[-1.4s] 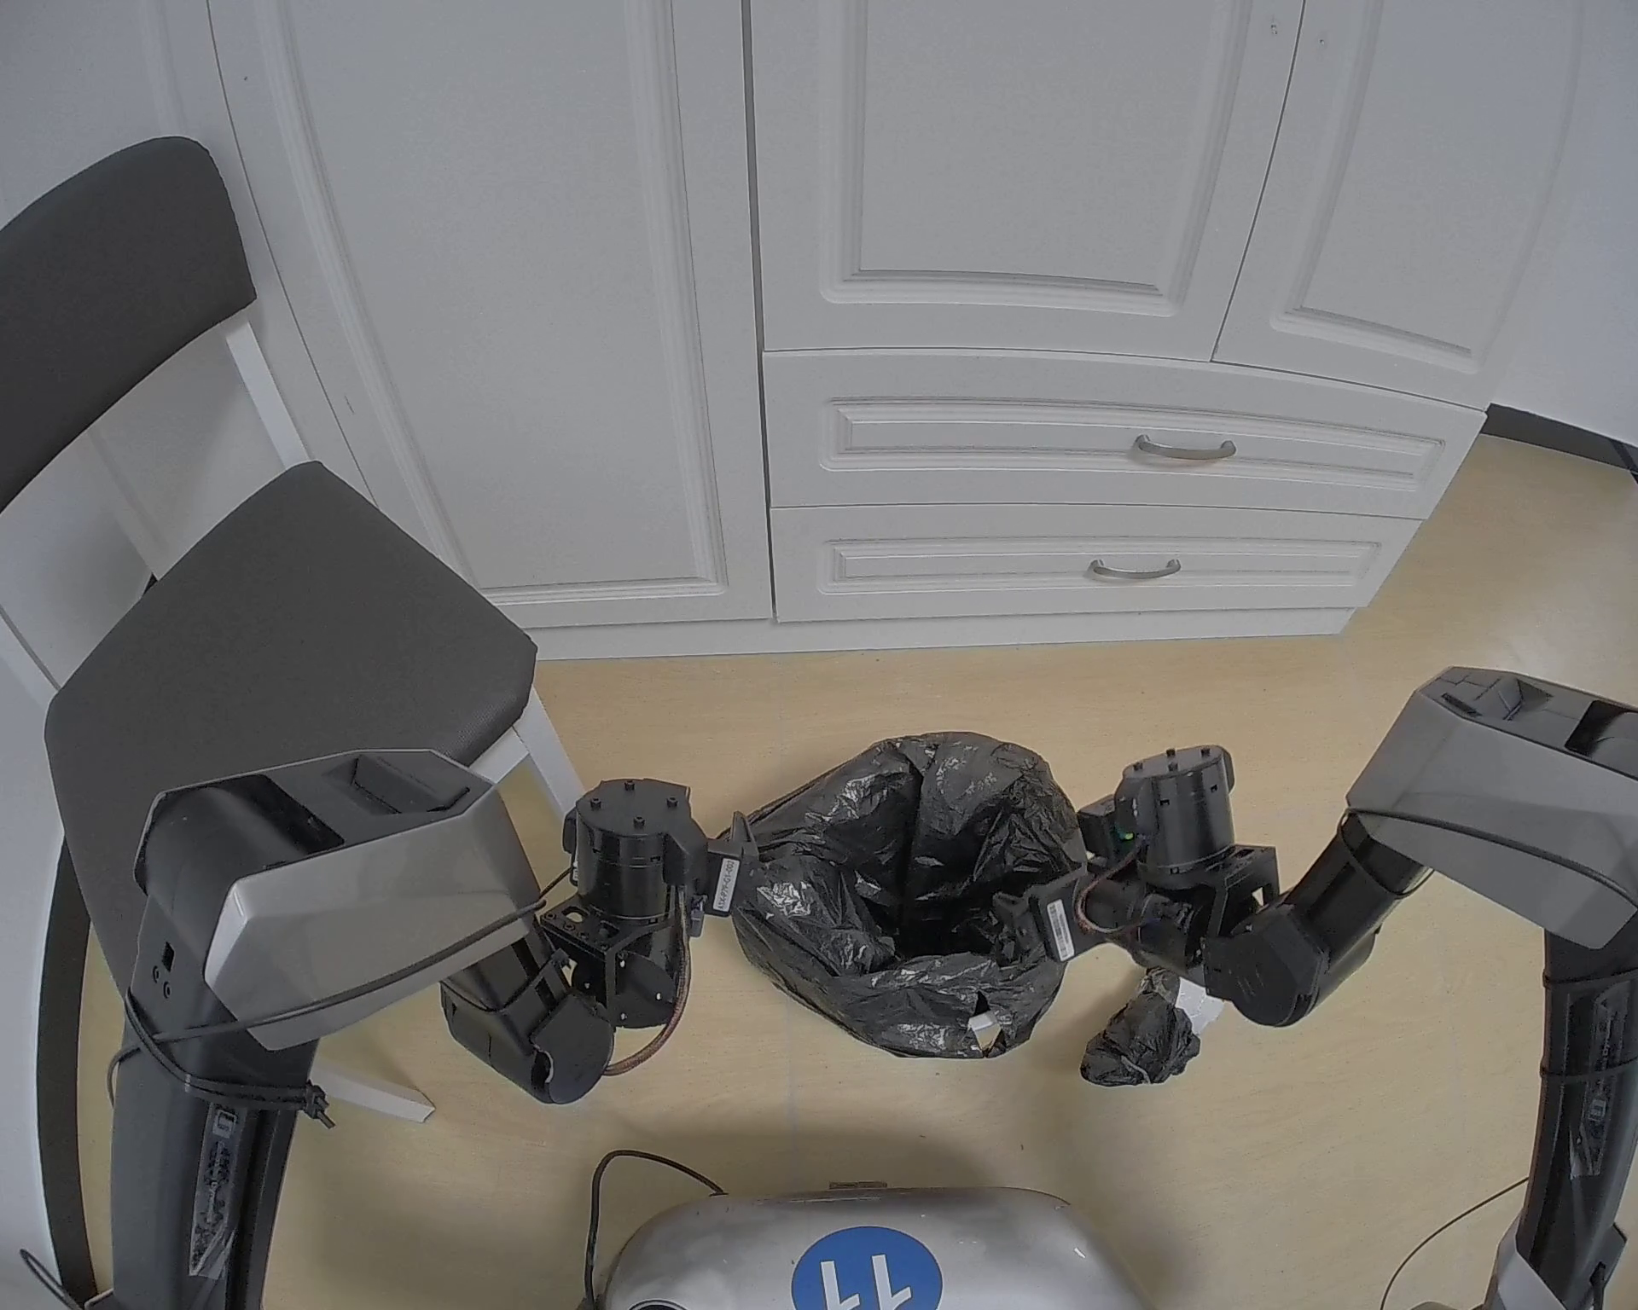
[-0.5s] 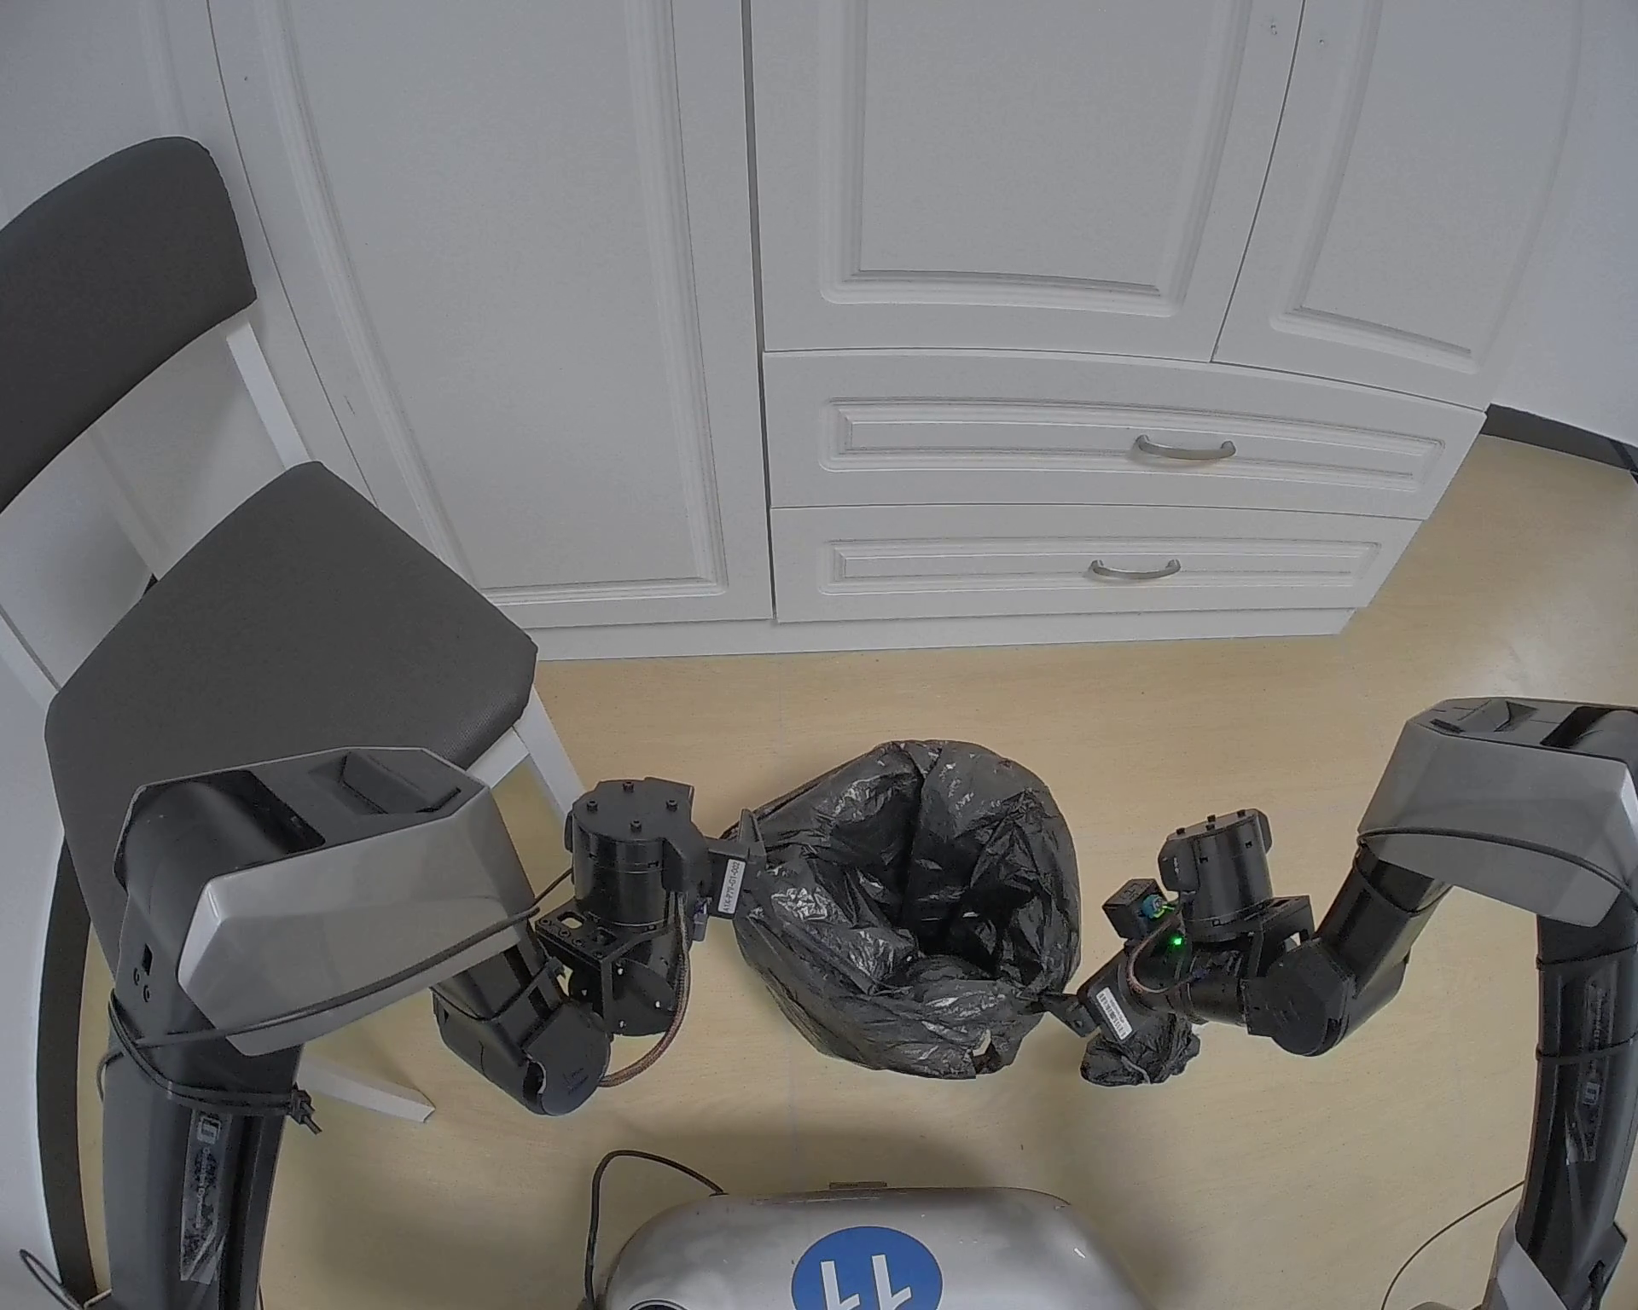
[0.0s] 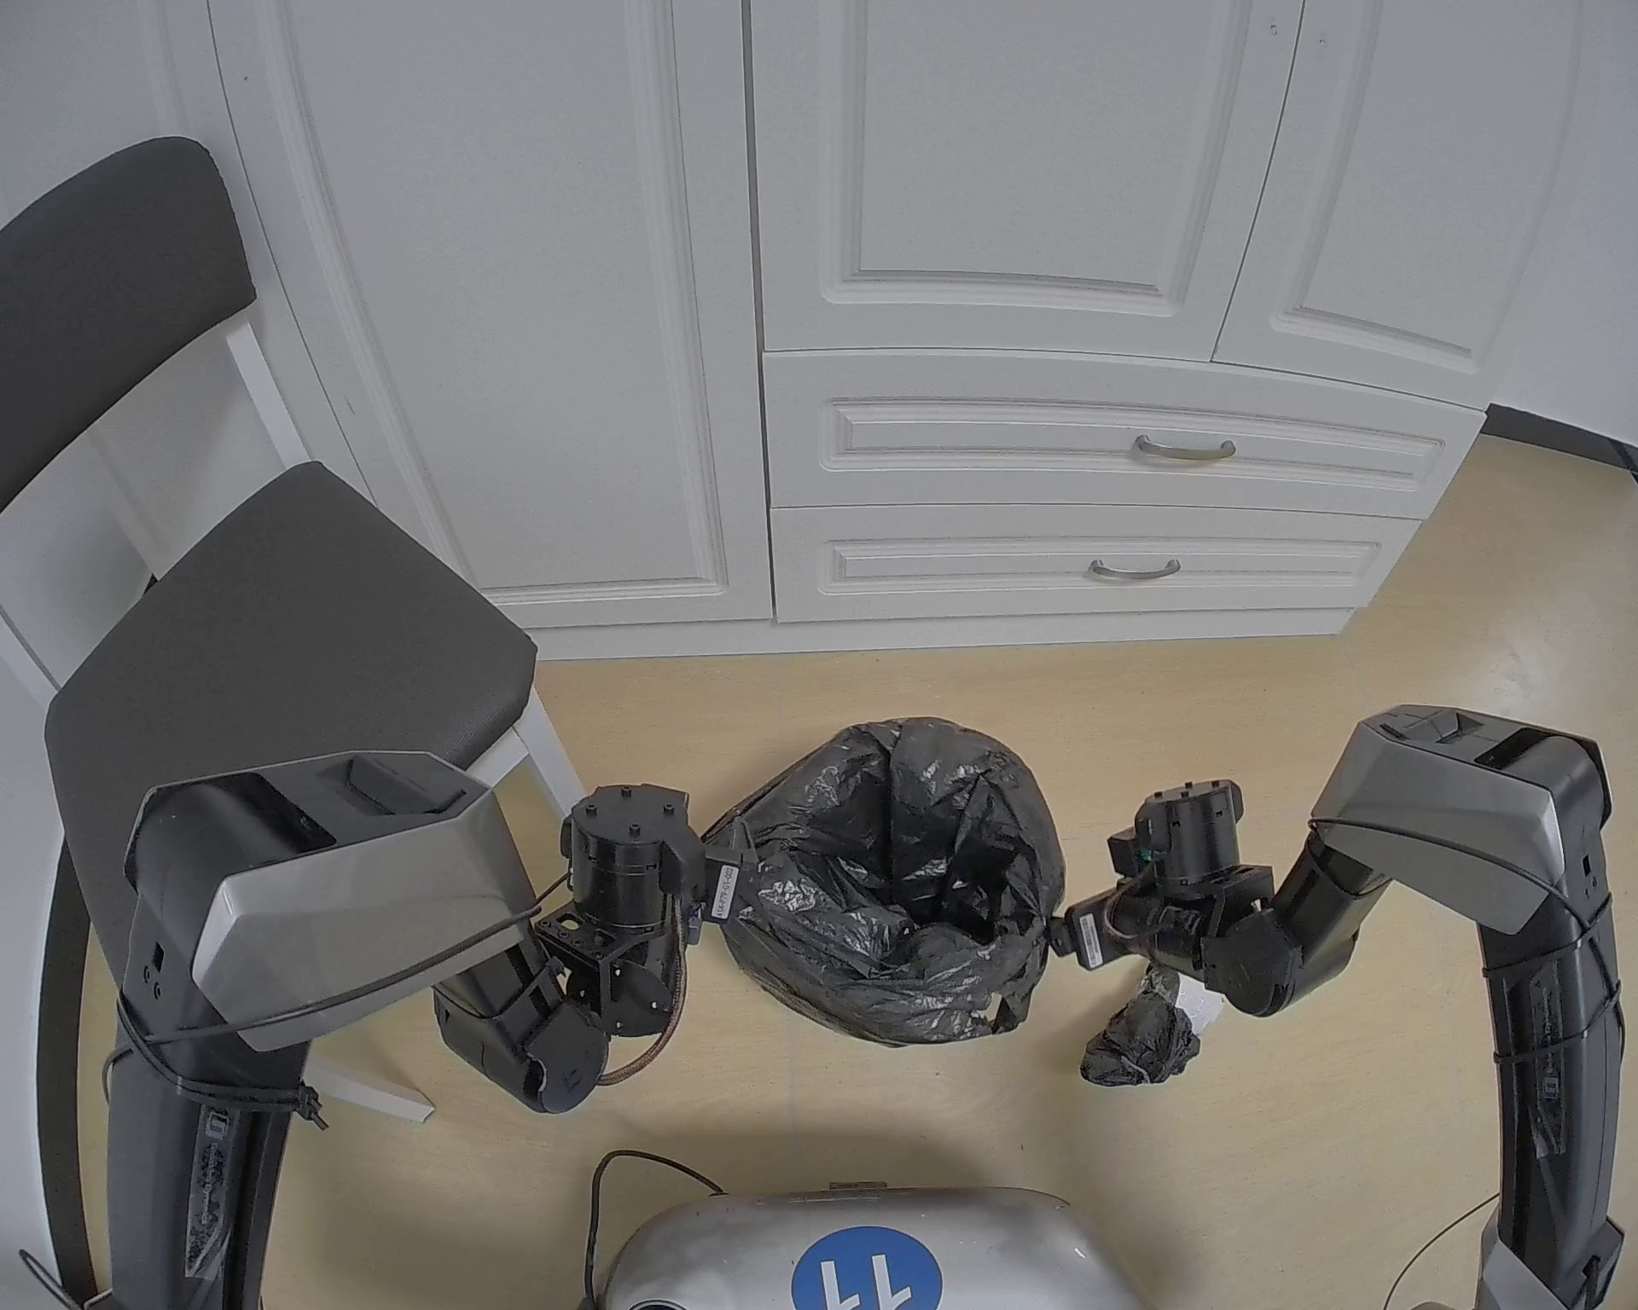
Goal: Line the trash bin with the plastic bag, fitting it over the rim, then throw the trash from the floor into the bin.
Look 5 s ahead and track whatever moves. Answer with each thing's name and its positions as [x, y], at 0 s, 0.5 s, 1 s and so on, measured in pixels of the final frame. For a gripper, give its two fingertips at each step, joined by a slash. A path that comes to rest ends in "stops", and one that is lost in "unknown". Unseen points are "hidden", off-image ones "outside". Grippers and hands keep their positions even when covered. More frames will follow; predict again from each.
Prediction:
black plastic bin liner: [891, 883] [902, 865] [914, 846] [917, 839] [919, 839] [924, 841] [928, 842] [929, 837] [928, 830] stops
round trash bin: [896, 883] [904, 868] [913, 853] [916, 847] [918, 847] [923, 848] [926, 849] [926, 844] [925, 836] stops
robot's right gripper: [1044, 917]/[1140, 875] [1048, 782]/[1147, 774] [1093, 737]/[1191, 731] [1011, 783]/[1119, 770] [1003, 837]/[1109, 817] [1069, 850]/[1171, 817] [1091, 867]/[1190, 825] [1092, 896]/[1187, 853] [1079, 823]/[1173, 809] [1086, 762]/[1179, 766] [1072, 746]/[1173, 744]

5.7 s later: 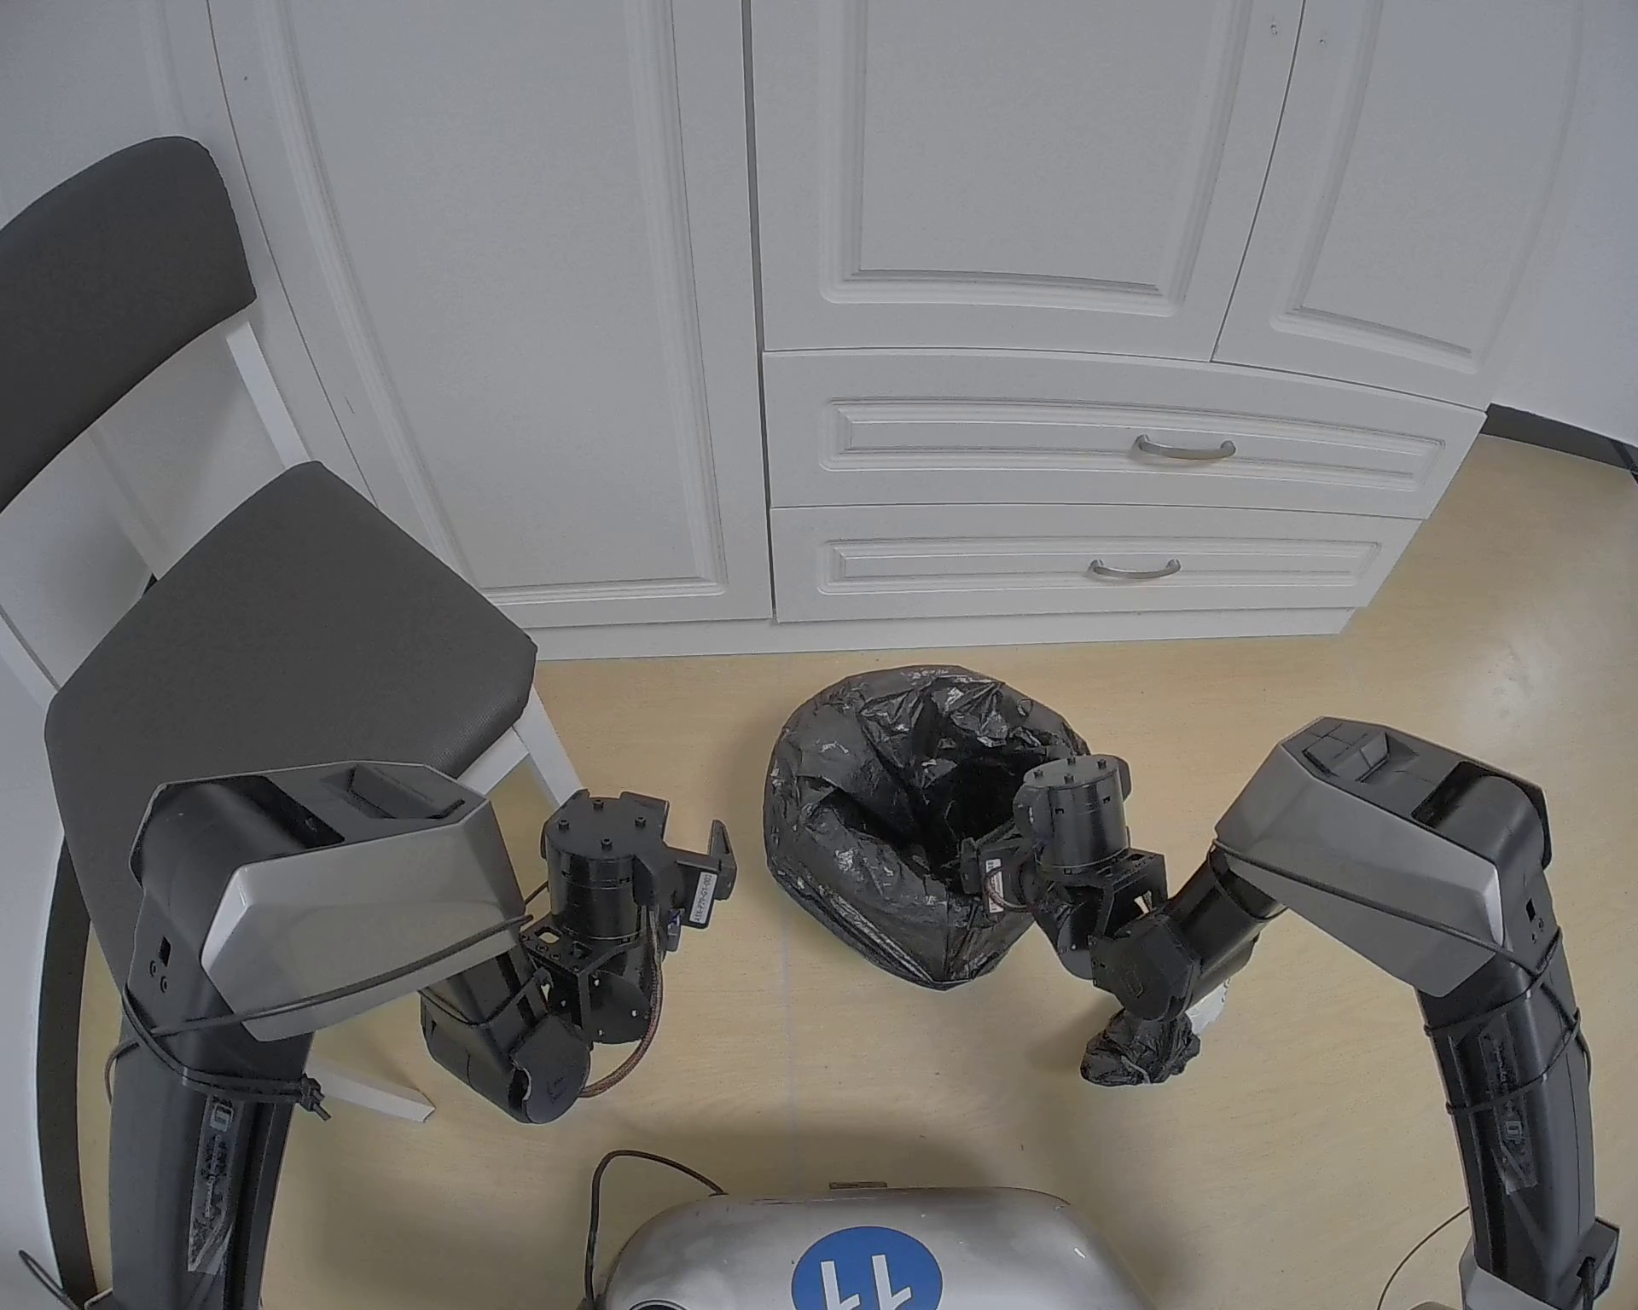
robot's left gripper: [588, 803]/[712, 833] [585, 800]/[710, 830] [583, 801]/[708, 830] [583, 799]/[708, 828] [583, 799]/[708, 829] [597, 809]/[720, 839] [631, 787]/[747, 806] [657, 808]/[764, 822] [692, 810]/[793, 830] [661, 831]/[765, 853] [613, 870]/[729, 895]
robot's right gripper: [972, 841]/[1083, 820] [1046, 859]/[1152, 820] [1090, 843]/[1194, 800] [1102, 860]/[1199, 820] [1073, 863]/[1167, 843] [1045, 835]/[1131, 843] [1074, 825]/[1151, 851] [1074, 815]/[1145, 848] [1073, 815]/[1143, 850] [1074, 819]/[1145, 854] [1077, 828]/[1148, 863]

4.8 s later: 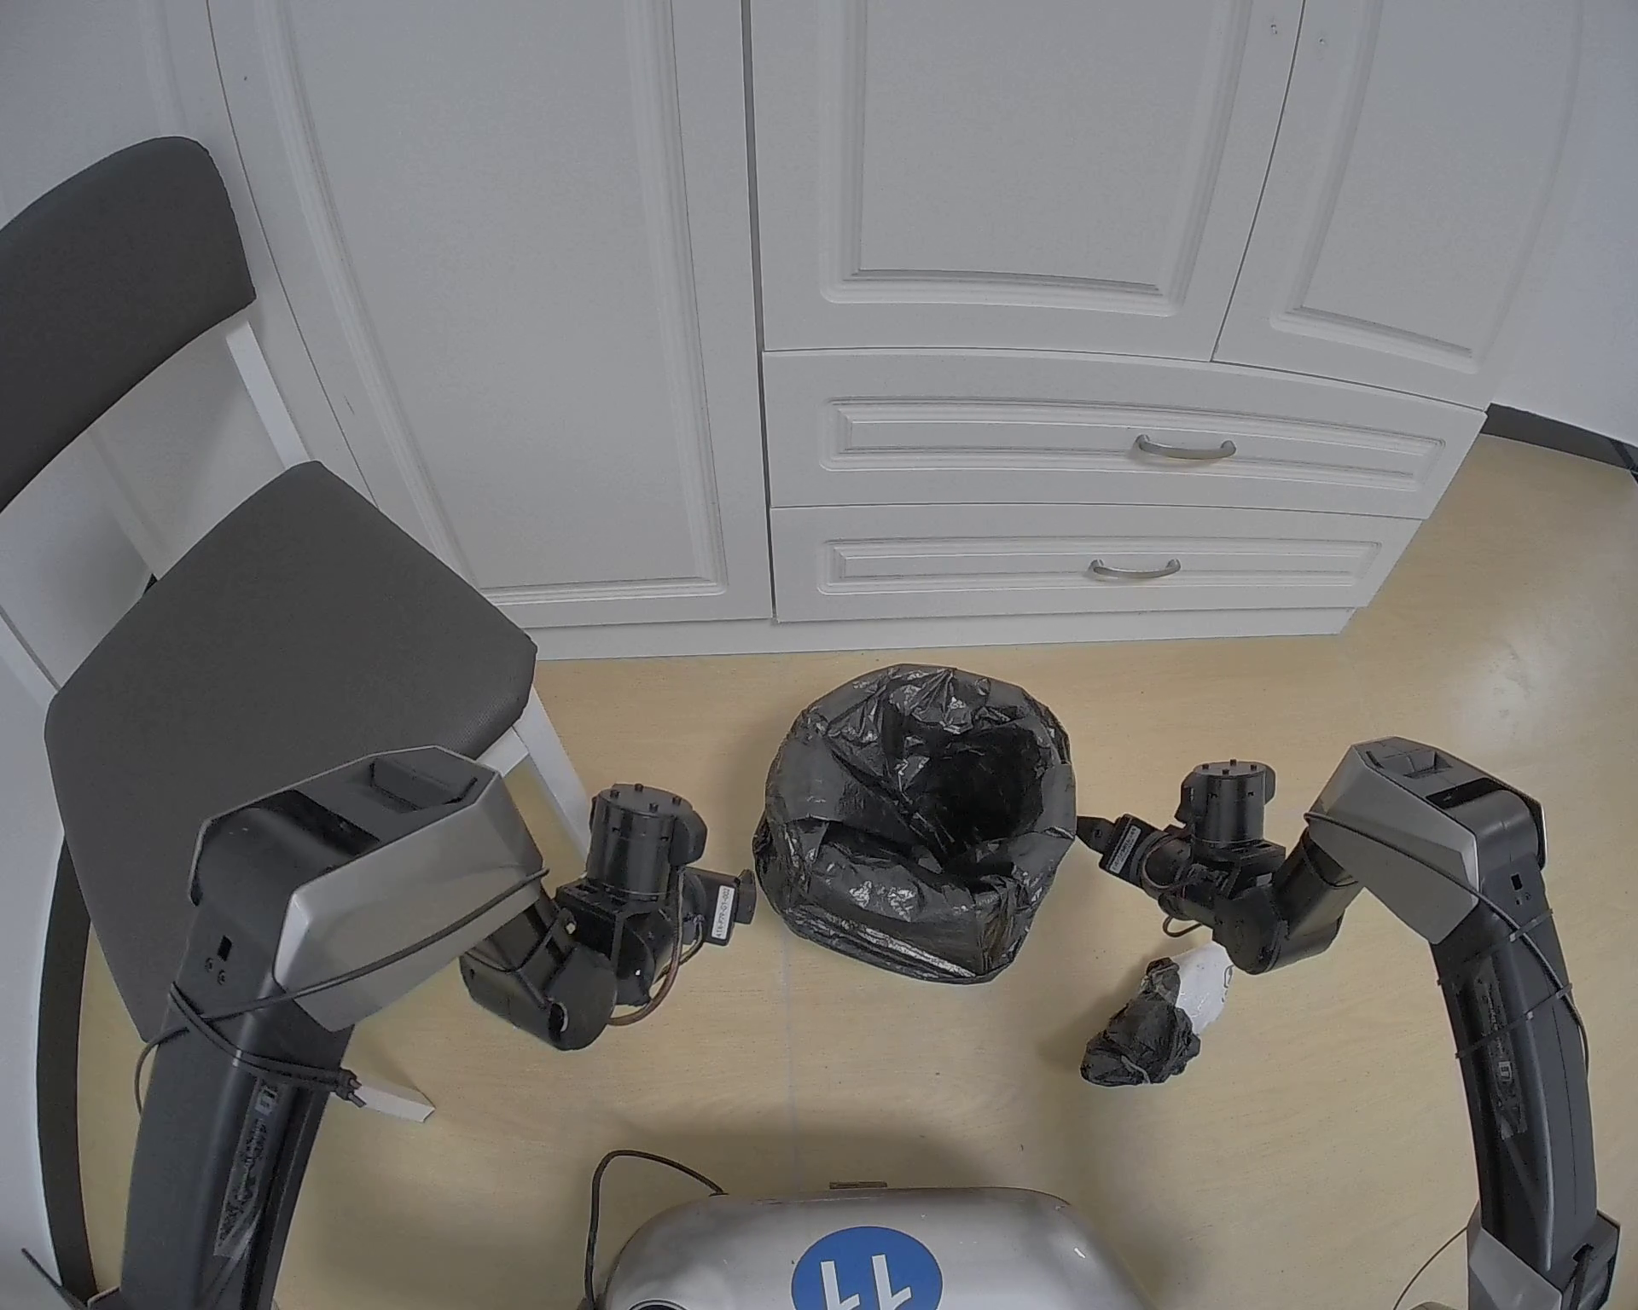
crumpled black and white trash: [1159, 1016] [1159, 1016] [1159, 1016] [1159, 1016] [1159, 1016] [1159, 1016] [1160, 1014] [1165, 1009] [1167, 1008] [1173, 998] [1180, 971]
robot's left gripper: [633, 856]/[743, 882] [589, 890]/[719, 918] [598, 864]/[744, 905] [566, 794]/[723, 835] [552, 773]/[711, 814] [550, 776]/[709, 818] [558, 783]/[717, 827] [566, 789]/[726, 835] [578, 803]/[737, 851] [586, 811]/[744, 859] [572, 787]/[733, 834]
robot's right gripper: [1075, 823]/[1146, 859] [1079, 831]/[1151, 865] [1095, 777]/[1166, 807] [1104, 834]/[1181, 858] [1171, 888]/[1251, 907] [1185, 940]/[1265, 947] [1157, 959]/[1241, 961] [1147, 957]/[1228, 956] [1140, 971]/[1219, 961] [1177, 965]/[1182, 964] [1187, 915]/[1192, 916]

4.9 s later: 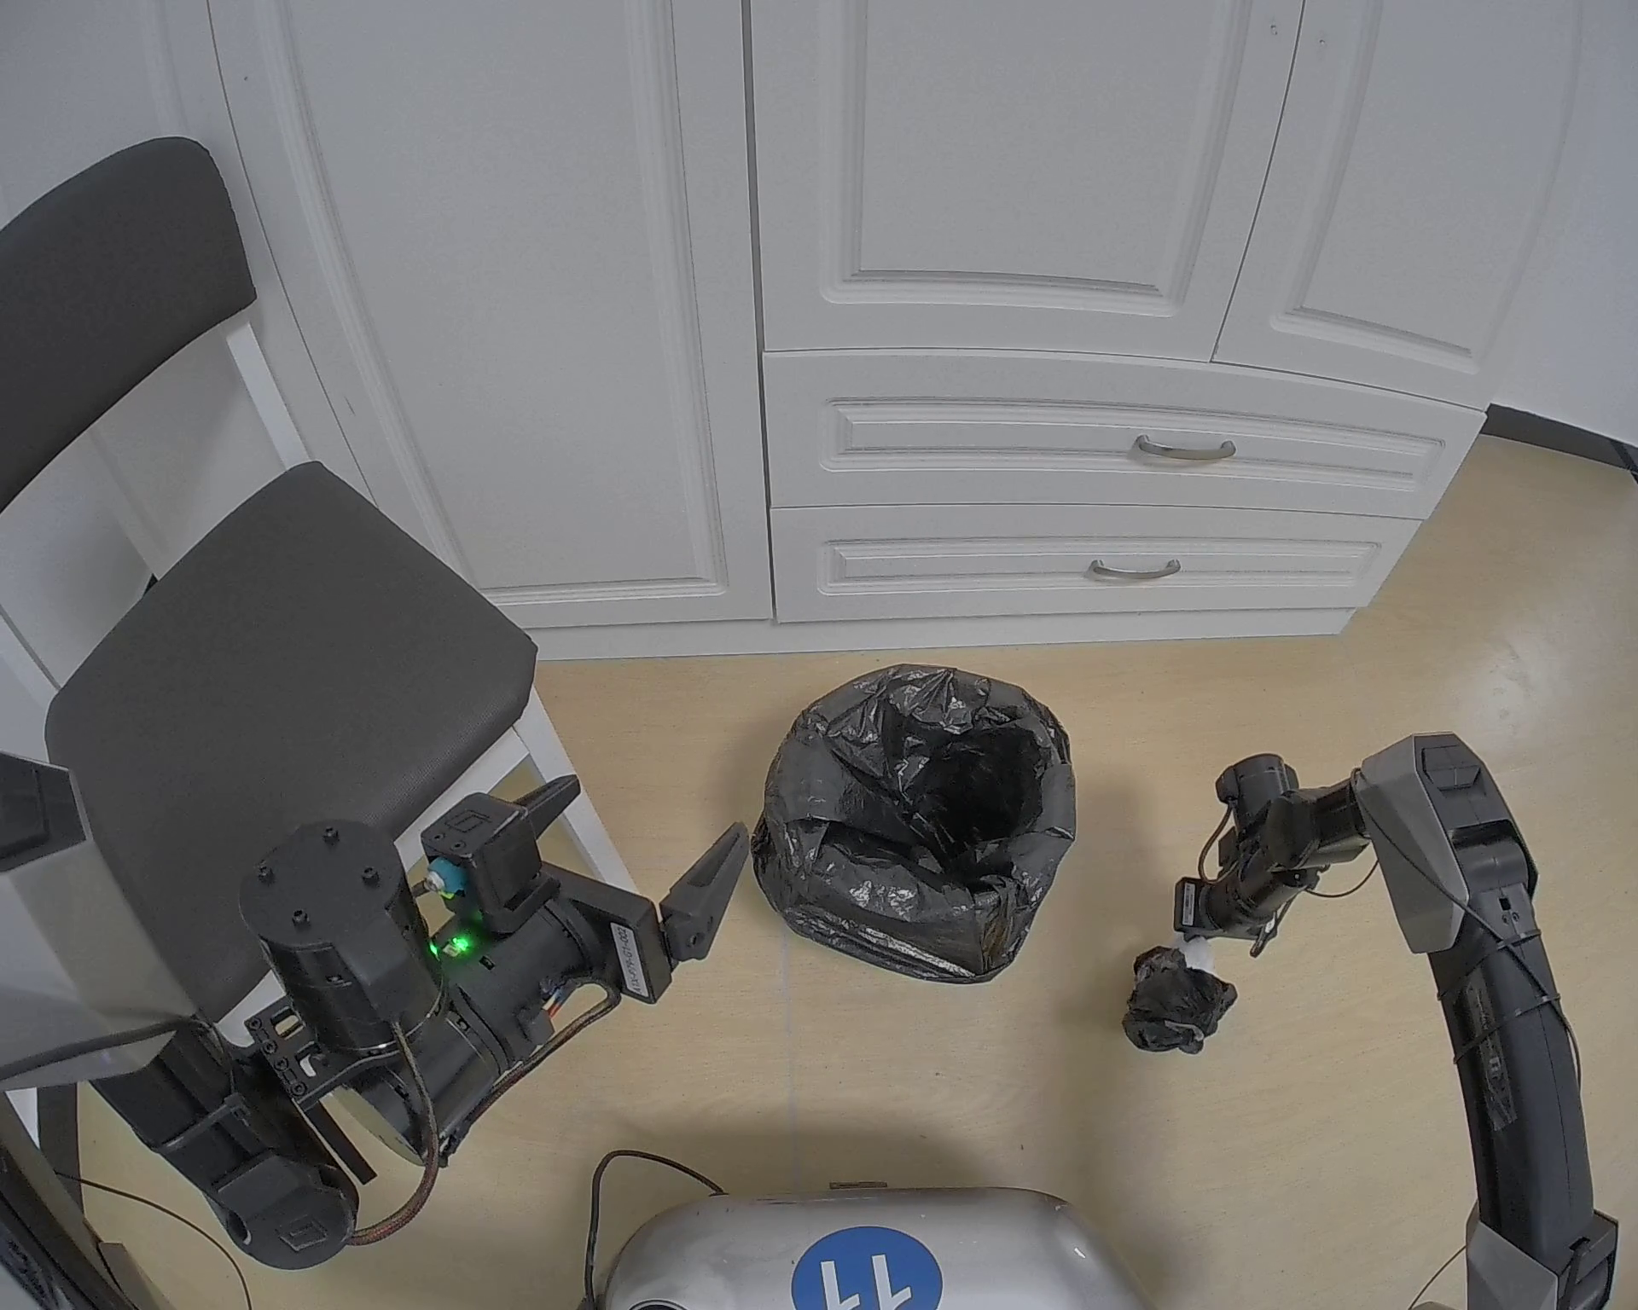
crumpled black and white trash: [1180, 988] [1180, 906] [1195, 832] [1138, 726] [1027, 677] [947, 716] [948, 761] [950, 806] [928, 776] [909, 756] [893, 771]
robot's left gripper: [577, 794]/[737, 841] [565, 772]/[727, 817] [549, 746]/[715, 789] [537, 718]/[708, 761] stops
robot's right gripper: [1191, 936]/[1195, 937] [1190, 849]/[1194, 850] [1205, 761]/[1210, 762] [1169, 620]/[1174, 622] [1048, 571]/[1053, 573] [967, 653]/[972, 653] [960, 694]/[965, 692] [967, 767]/[972, 765] [958, 751]/[964, 749] [936, 692]/[942, 690] [896, 741]/[901, 739]

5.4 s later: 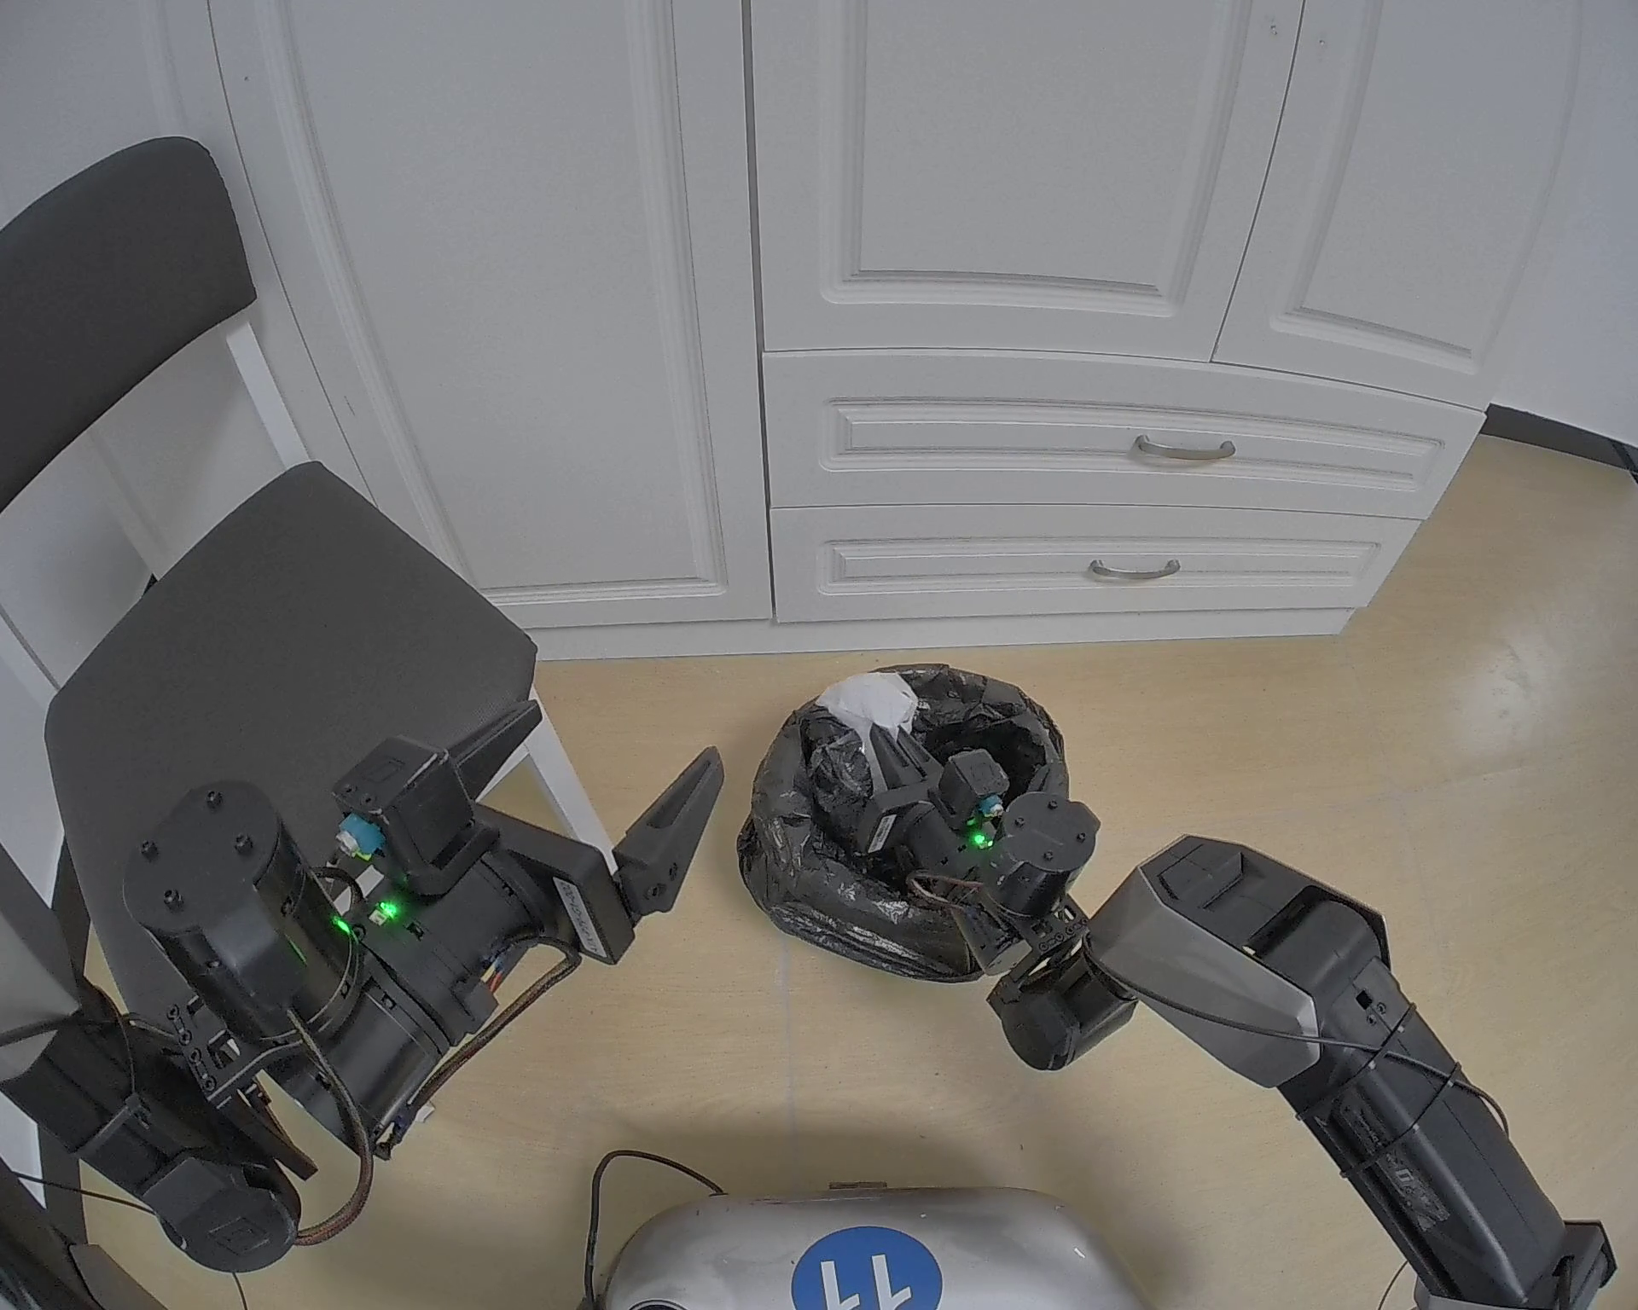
black plastic bin liner: [904, 821] [905, 821] [909, 814] [902, 801] [886, 788] stops
round trash bin: [906, 824] [906, 824] [908, 819] [900, 808] [886, 796] stops
crumpled black and white trash: [863, 762] [886, 753] [905, 740] [914, 734] [919, 734] [904, 731] [884, 723] [884, 719] [881, 760] stops
robot's right gripper: [874, 726]/[880, 724] [921, 721]/[927, 720] [899, 687]/[906, 686] [968, 702]/[974, 701] [957, 674]/[963, 673] [924, 681]/[930, 679] [908, 665]/[913, 664] [920, 653]/[926, 653] [872, 654]/[981, 646] [888, 653]/[997, 645] [972, 752]/[1079, 723]

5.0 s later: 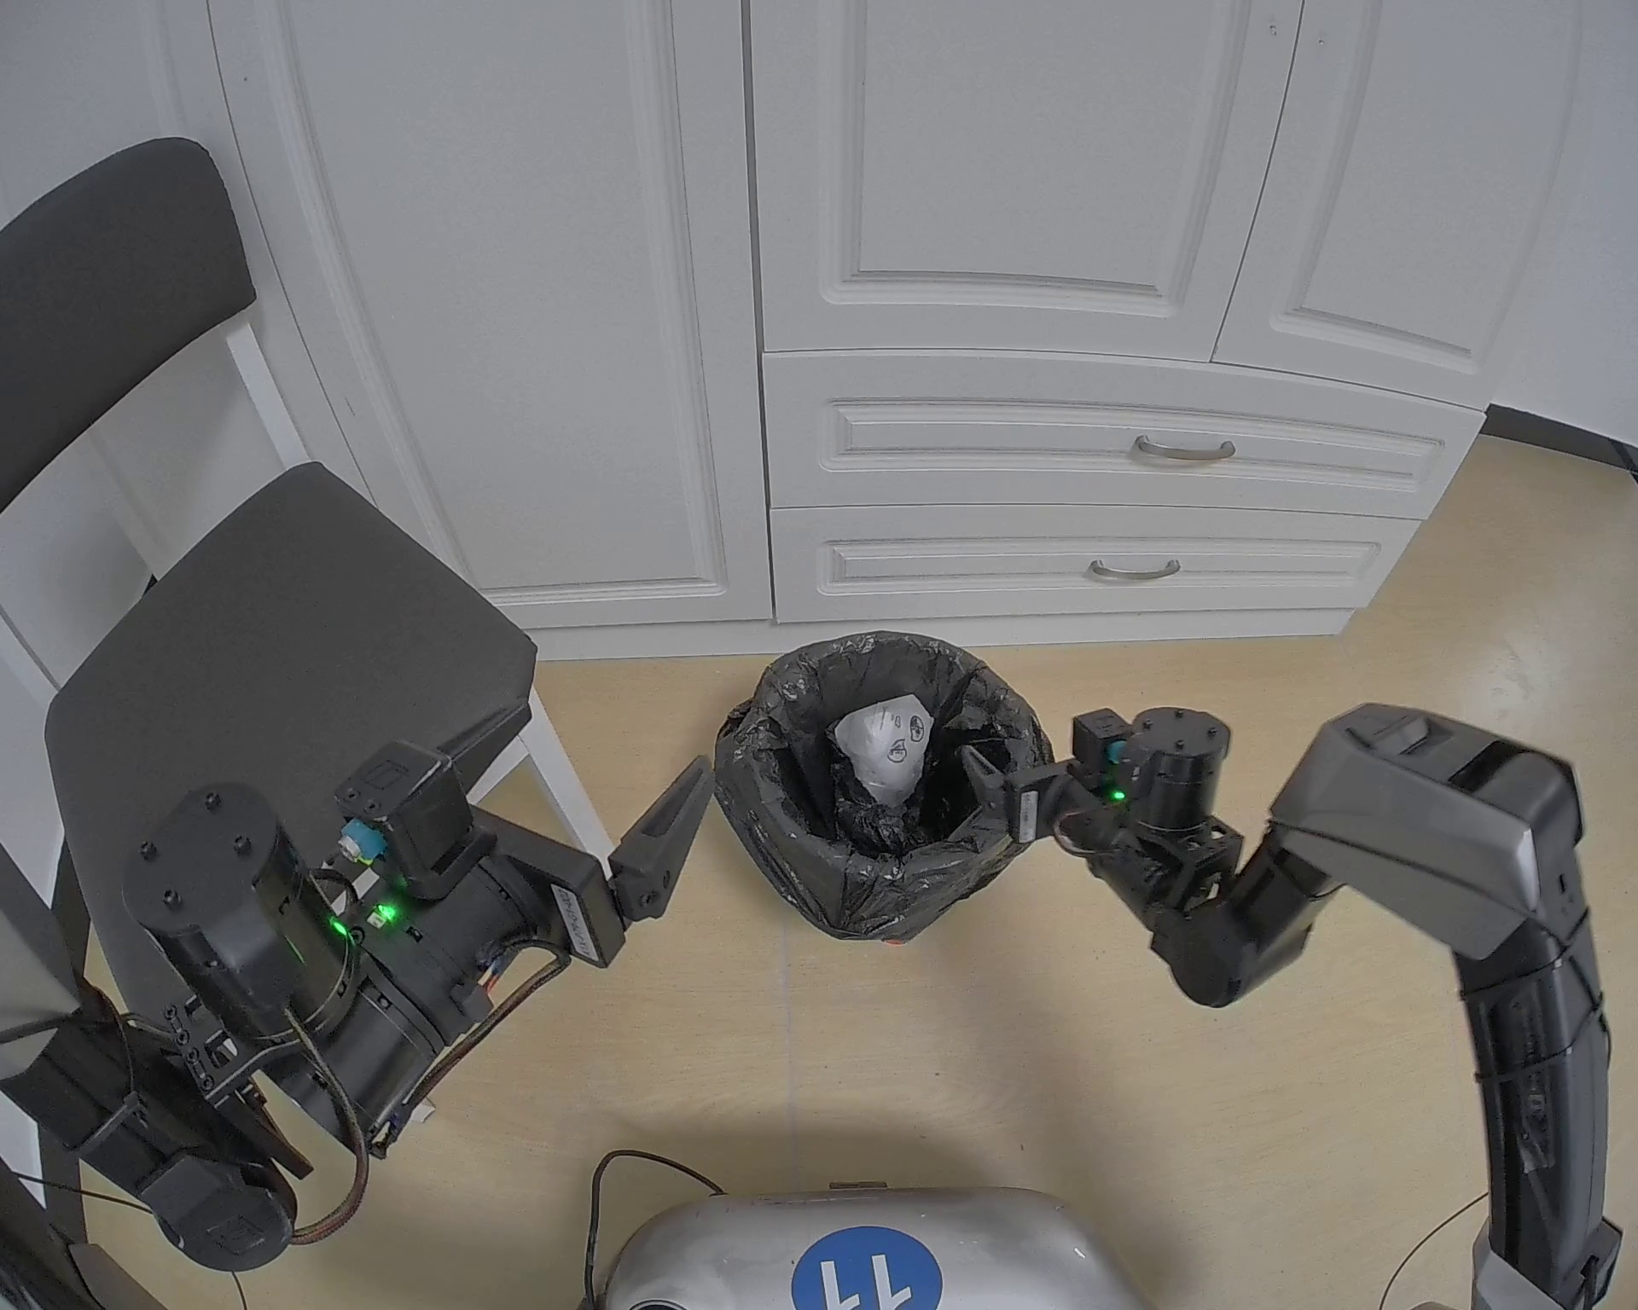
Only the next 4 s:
robot's left gripper: [527, 720]/[700, 776] [273, 612]/[436, 666] [27, 523]/[182, 542] outside outside outside outside [25, 1088]/[130, 1116] [57, 1102]/[173, 1151]
robot's right gripper: [972, 752]/[1079, 723] [1181, 732]/[1288, 711] [1393, 594]/[1490, 610] [1619, 538]/outside outside outside outside [1573, 1066]/outside [1522, 1117]/[1612, 1056]

